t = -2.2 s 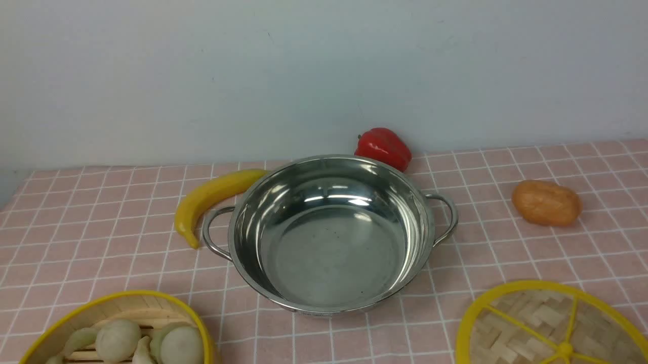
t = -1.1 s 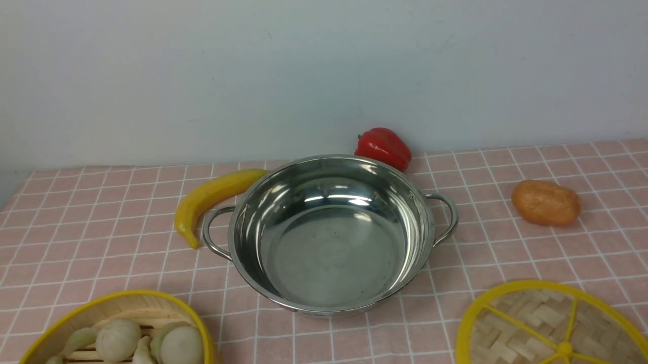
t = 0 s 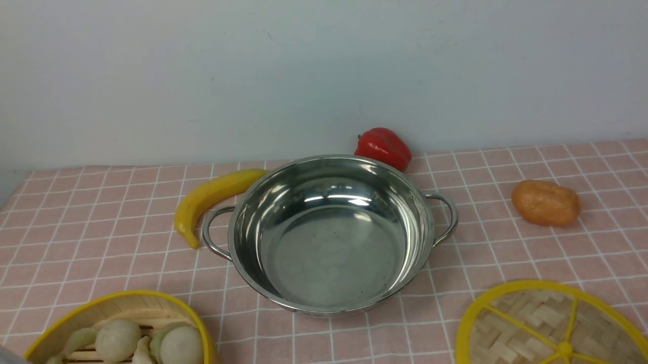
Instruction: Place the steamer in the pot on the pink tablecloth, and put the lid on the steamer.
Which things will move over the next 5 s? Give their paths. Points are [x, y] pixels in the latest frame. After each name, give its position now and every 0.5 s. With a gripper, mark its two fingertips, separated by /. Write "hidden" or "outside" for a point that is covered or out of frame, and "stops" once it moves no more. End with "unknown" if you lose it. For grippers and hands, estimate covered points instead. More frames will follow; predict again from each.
bamboo steamer basket with yellow rim: [117, 356] [117, 356] [117, 356] [117, 356] [118, 352] [115, 328] [147, 279] [240, 230] [316, 195] [321, 216] [330, 233]
robot's left gripper: outside outside outside outside outside outside [174, 286]/[177, 289] [279, 238]/[282, 242] [347, 253]/[348, 256] [355, 267]/[357, 270] [358, 260]/[373, 285]

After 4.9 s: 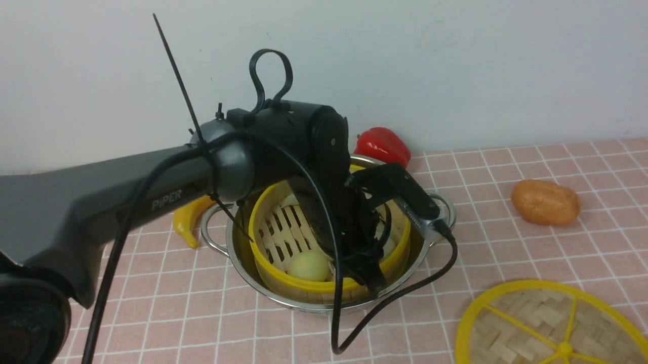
robot's left gripper: [361, 265]/[370, 281] [346, 183]/[357, 194] [317, 42]/[317, 42] [172, 100]/[174, 101] [14, 336]/[21, 336] outside outside outside stops
robot's right gripper: outside outside outside outside outside outside outside outside outside outside [571, 355]/[589, 346]

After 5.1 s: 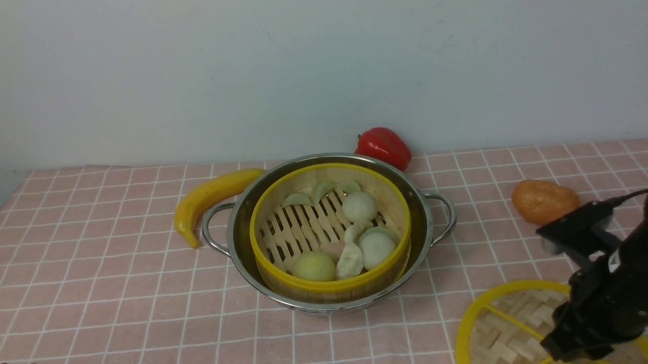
woven bamboo lid with yellow spokes: [560, 352] [563, 353] [464, 245] [377, 188] [334, 200] [332, 203] [332, 208] [333, 219] stops
robot's right gripper: [564, 353]/[582, 343] [570, 359]/[582, 353] [532, 218]/[543, 211] [378, 174]/[383, 163] [344, 186]/[348, 175] [341, 193]/[345, 182] [331, 186]/[335, 175] [334, 203]/[338, 193] [330, 195]/[333, 185] stops

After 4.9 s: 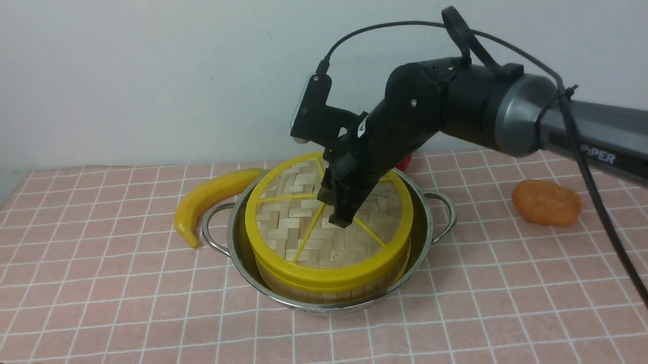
robot's right gripper: [327, 197]/[330, 187] [322, 200]/[329, 184] [316, 147]/[320, 140] [302, 107]/[302, 106] [522, 205]/[523, 203] outside outside outside outside stops

